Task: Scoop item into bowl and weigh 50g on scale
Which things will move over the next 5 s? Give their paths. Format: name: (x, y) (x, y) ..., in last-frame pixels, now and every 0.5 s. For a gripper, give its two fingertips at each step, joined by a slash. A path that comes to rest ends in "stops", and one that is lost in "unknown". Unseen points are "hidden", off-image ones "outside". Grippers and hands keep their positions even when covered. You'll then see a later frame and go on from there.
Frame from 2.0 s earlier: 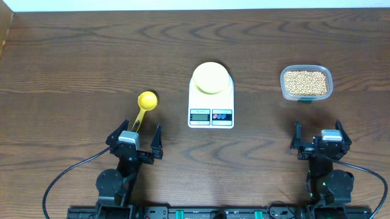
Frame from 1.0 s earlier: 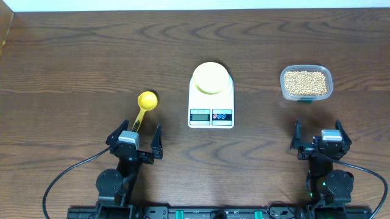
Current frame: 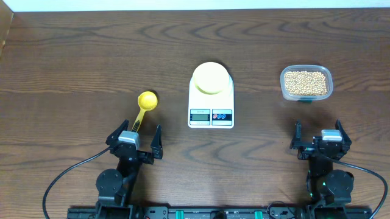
robot's left gripper: (129, 121)/(159, 127) (129, 121)/(159, 127) (129, 121)/(159, 127) (130, 123)/(161, 129) (129, 113)/(160, 119) (132, 108)/(162, 114) (131, 107)/(161, 111) (124, 97)/(155, 100) (120, 99)/(150, 102) (117, 102)/(146, 105) (117, 102)/(146, 105)

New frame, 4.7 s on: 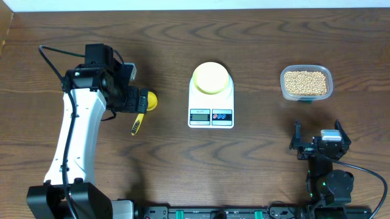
robot's left gripper: (117, 102)/(146, 105) (117, 102)/(146, 105) (117, 102)/(146, 105) (117, 102)/(146, 105) (117, 101)/(146, 104) (120, 95)/(147, 99) (113, 90)/(140, 93) (116, 91)/(142, 97) (119, 84)/(143, 94) (129, 88)/(150, 100) (132, 83)/(153, 96)

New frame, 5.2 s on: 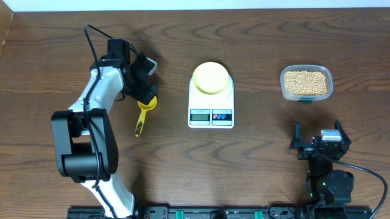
yellow measuring scoop: (145, 108) (145, 108) (144, 108) (144, 108) (143, 108) (144, 107) (144, 106) (144, 106) (147, 105) (150, 105) (153, 100)
robot's left gripper: (132, 82)/(153, 96) (132, 82)/(153, 96) (132, 85)/(153, 98) (131, 85)/(151, 99) (136, 85)/(155, 99) (137, 90)/(156, 103) (137, 90)/(156, 103) (137, 90)/(156, 103) (135, 94)/(158, 97) (131, 102)/(155, 93) (130, 90)/(155, 86)

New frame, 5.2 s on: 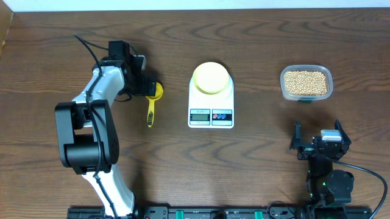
yellow measuring scoop: (154, 99) (153, 98) (150, 96) (150, 96) (148, 91) (148, 86) (157, 83) (161, 84) (162, 84) (164, 84) (177, 85)
robot's left gripper: (130, 88)/(155, 89) (134, 83)/(150, 90) (142, 84)/(142, 85) (141, 85)/(142, 86) (134, 74)/(135, 75) (130, 83)/(131, 83) (141, 86)/(142, 85) (148, 88)/(148, 87) (149, 88)/(149, 87) (149, 88)/(150, 87) (163, 88)/(164, 87)
robot's right gripper: (297, 121)/(334, 122) (297, 121)/(334, 122) (297, 121)/(334, 122) (297, 121)/(334, 122) (297, 121)/(334, 122) (297, 121)/(334, 122) (297, 121)/(334, 122) (295, 119)/(332, 117) (299, 119)/(335, 118) (274, 91)/(301, 90) (245, 82)/(256, 85)

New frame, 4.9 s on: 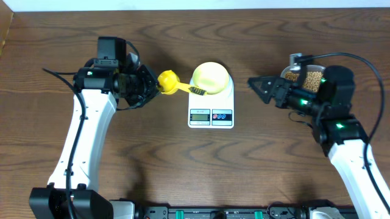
yellow measuring scoop: (175, 85) (188, 86) (199, 87) (205, 88) (212, 89) (213, 89) (214, 89) (213, 89) (214, 89) (218, 89) (227, 85)
robot's left gripper: (161, 88)/(162, 88) (175, 92)/(176, 91) (185, 96)/(186, 95) (193, 99)/(193, 98) (198, 99)/(198, 98) (199, 99)/(200, 98) (201, 99)/(202, 98) (201, 99)/(202, 98) (199, 103)/(204, 94) (193, 112)/(210, 85) (187, 105)/(210, 84)
robot's right gripper: (249, 81)/(260, 83) (234, 82)/(246, 83) (226, 81)/(240, 82) (219, 81)/(235, 82) (218, 78)/(231, 85) (220, 78)/(229, 84) (220, 81)/(226, 84) (221, 83)/(222, 84) (221, 84)/(221, 84) (223, 84)/(223, 84) (236, 80)/(236, 80)

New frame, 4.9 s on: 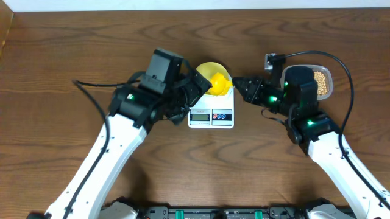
yellow measuring scoop: (225, 84) (236, 90) (252, 90) (266, 86) (272, 83) (280, 76) (285, 72) (285, 72) (285, 74) (284, 76) (283, 77)
robot's left gripper: (189, 106)/(210, 84) (184, 98)/(212, 90) (182, 94)/(212, 94) (180, 96)/(210, 99) (177, 98)/(206, 106) (169, 98)/(197, 109) (174, 96)/(201, 110) (174, 96)/(202, 106) (173, 101)/(201, 109) (175, 102)/(203, 109) (181, 105)/(209, 113)
robot's right gripper: (234, 80)/(234, 80) (241, 87)/(241, 87) (259, 84)/(259, 84) (270, 78)/(270, 78) (274, 74)/(274, 74) (283, 68)/(283, 68) (288, 65)/(288, 65) (288, 65)/(288, 65) (288, 66)/(288, 66) (287, 67)/(287, 67) (287, 70)/(287, 70)

